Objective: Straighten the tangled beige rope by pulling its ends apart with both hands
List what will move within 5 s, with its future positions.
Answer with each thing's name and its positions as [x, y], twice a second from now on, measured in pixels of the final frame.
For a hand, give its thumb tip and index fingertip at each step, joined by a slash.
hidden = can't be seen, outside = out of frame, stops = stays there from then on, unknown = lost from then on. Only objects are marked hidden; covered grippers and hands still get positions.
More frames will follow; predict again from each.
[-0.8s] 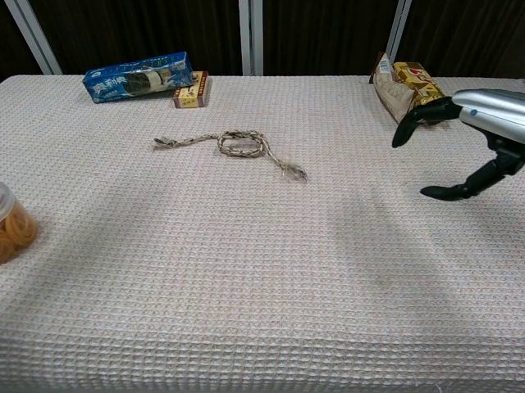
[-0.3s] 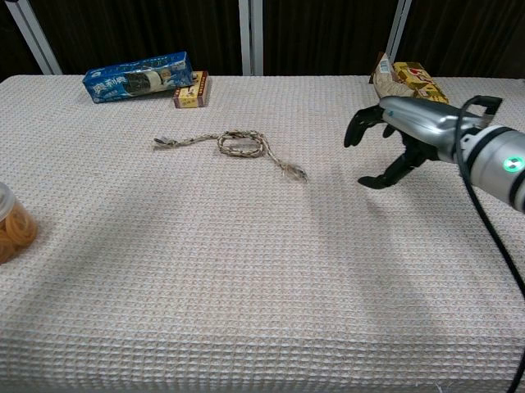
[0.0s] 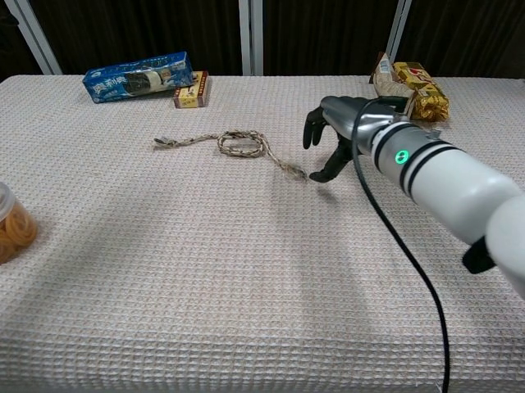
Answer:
beige rope: [238, 145] [238, 145] [238, 145] [238, 145] [238, 145] [238, 145] [244, 139] [258, 127] [276, 124] stops
left robot hand: outside outside outside outside outside outside outside [100, 115]/[116, 72] [185, 132]/[189, 113] [203, 145]/[204, 136] [200, 146]/[201, 141]
right robot hand: [310, 176]/[306, 148] [281, 167]/[283, 145] [274, 163]/[277, 151] [278, 166]/[278, 157] [279, 168]/[278, 159] [279, 168]/[278, 158] [291, 140]/[291, 132] [324, 79]/[325, 72] [355, 67]/[356, 61] [362, 74]/[363, 68] [363, 79]/[365, 74]

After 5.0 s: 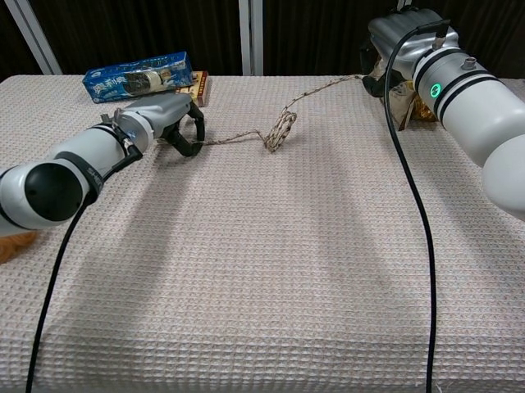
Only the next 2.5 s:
beige rope: [279, 126] [274, 125] [267, 128] [262, 143] [264, 162] [266, 163]
left robot hand: [200, 146]/[201, 141] [149, 129]/[150, 124] [67, 143]/[69, 138] [23, 153]/[24, 148] [27, 152]/[29, 134] [21, 148]/[25, 111]
right robot hand: [363, 79]/[365, 74] [411, 69]/[412, 62] [478, 90]/[478, 84] [512, 119]/[512, 113] [505, 149]/[502, 123] [509, 158]/[499, 102]

